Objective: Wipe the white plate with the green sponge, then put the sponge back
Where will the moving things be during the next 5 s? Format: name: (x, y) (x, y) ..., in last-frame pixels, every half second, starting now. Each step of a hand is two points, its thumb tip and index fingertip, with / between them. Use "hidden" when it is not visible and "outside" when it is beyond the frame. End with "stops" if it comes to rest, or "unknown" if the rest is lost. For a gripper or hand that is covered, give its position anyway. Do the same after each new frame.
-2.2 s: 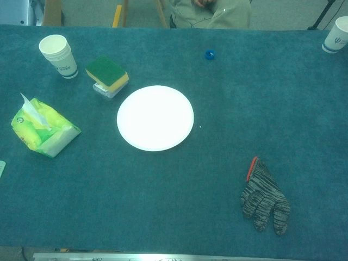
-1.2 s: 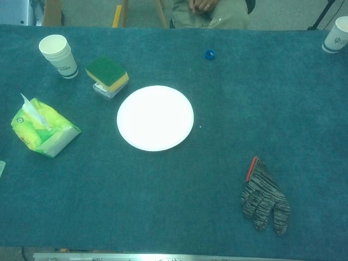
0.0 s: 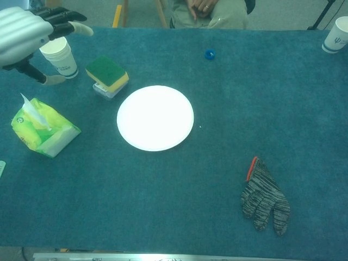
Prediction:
green and yellow sponge: (107, 74) (107, 74) (107, 74) (107, 74) (107, 74) (107, 75) (107, 74) (105, 75) (112, 90) (132, 108) (154, 121)
silver robot hand: (65, 79)/(92, 34) (84, 80)/(112, 44) (92, 78)/(121, 50) (94, 77)/(122, 54) (90, 77)/(117, 57) (91, 78)/(116, 60) (92, 78)/(115, 60) (89, 79)/(111, 59) (95, 94)/(120, 73) (116, 111)/(142, 92) (138, 123)/(165, 105)

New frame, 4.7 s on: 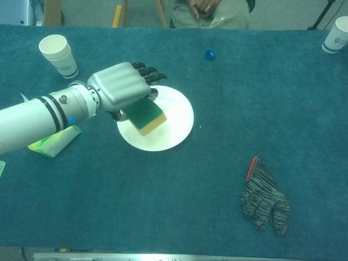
green and yellow sponge: (142, 114) (162, 125) (171, 131) (169, 121) (164, 106) (161, 99) (158, 105) (162, 122) (165, 127) (161, 114) (160, 129)
silver robot hand: (127, 116)/(153, 97) (146, 127)/(172, 110) (154, 132)/(181, 116) (154, 127)/(178, 109) (149, 115)/(174, 95) (147, 108)/(171, 88) (144, 112)/(168, 93) (147, 125)/(172, 108) (149, 129)/(176, 113) (145, 117)/(170, 101) (143, 130)/(169, 114)
human hand on the right: (199, 4)/(198, 18) (199, 4)/(198, 18) (199, 4)/(198, 18) (199, 4)/(198, 18) (199, 4)/(198, 18) (199, 4)/(198, 18) (199, 4)/(198, 18) (199, 4)/(198, 18) (202, 4)/(200, 14) (212, 7)/(204, 14) (213, 7)/(206, 14)

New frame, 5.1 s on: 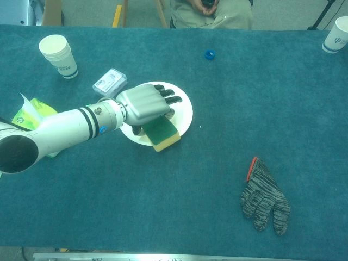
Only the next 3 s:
green and yellow sponge: (159, 132) (150, 123) (120, 105) (97, 94) (86, 100) (89, 101) (91, 100)
silver robot hand: (142, 132)/(169, 116) (133, 125)/(161, 108) (105, 110)/(130, 91) (81, 99)/(105, 78) (68, 95)/(95, 69) (52, 88)/(76, 49) outside
human hand on the left: (203, 8)/(208, 15) (202, 8)/(207, 15) (202, 9)/(206, 16) (202, 5)/(206, 11) (199, 2)/(204, 9) stops
human hand on the right: (214, 7)/(207, 14) (214, 7)/(206, 14) (212, 8)/(205, 15) (209, 4)/(201, 9) (204, 2)/(194, 5) (203, 2)/(193, 7) (204, 1)/(196, 6)

